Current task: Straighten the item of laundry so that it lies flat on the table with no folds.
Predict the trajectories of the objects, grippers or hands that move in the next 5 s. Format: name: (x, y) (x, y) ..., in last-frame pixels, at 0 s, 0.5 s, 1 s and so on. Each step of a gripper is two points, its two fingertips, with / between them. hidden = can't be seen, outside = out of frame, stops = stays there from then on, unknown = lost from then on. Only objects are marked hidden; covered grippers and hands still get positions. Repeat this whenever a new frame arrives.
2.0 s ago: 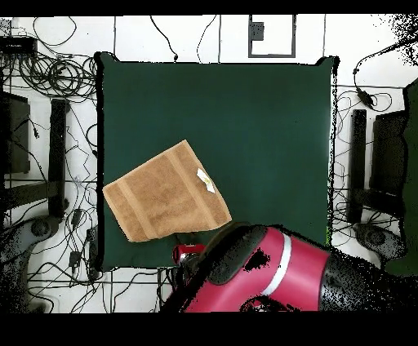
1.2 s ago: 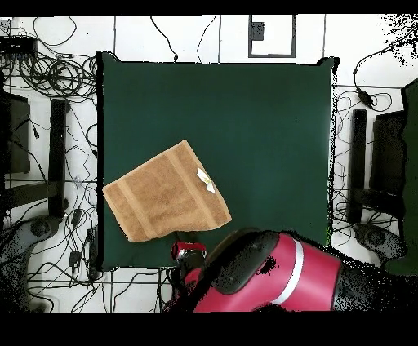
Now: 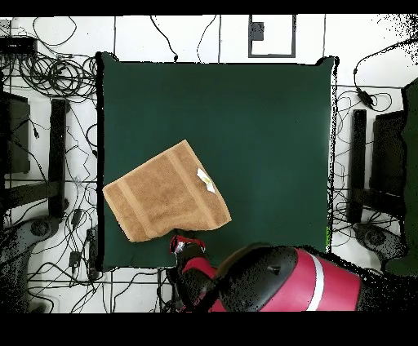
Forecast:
gripper: (178, 228)/(189, 231) (178, 227)/(189, 231) (179, 227)/(189, 230) (179, 226)/(189, 230) (179, 226)/(188, 231) (173, 229)/(182, 236) (169, 224)/(178, 231) (168, 224)/(176, 231) (166, 224)/(174, 231) (160, 224)/(168, 231) (160, 229)/(168, 236)

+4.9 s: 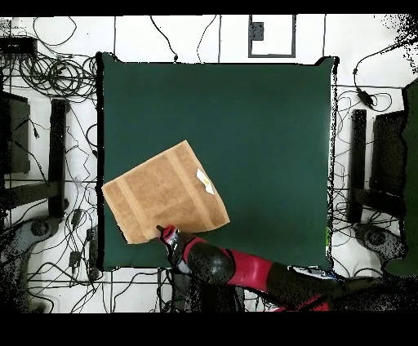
tan towel with white tag: (166, 196) (166, 196) (166, 196) (166, 196) (166, 197) (166, 197) (167, 198) (170, 206) stops
gripper: (161, 228)/(168, 235) (157, 234)/(165, 241) (151, 233)/(160, 237) (148, 233)/(158, 236) (154, 235)/(155, 236) (155, 236)/(155, 236) (158, 237)/(158, 237) (167, 247)/(167, 247) stops

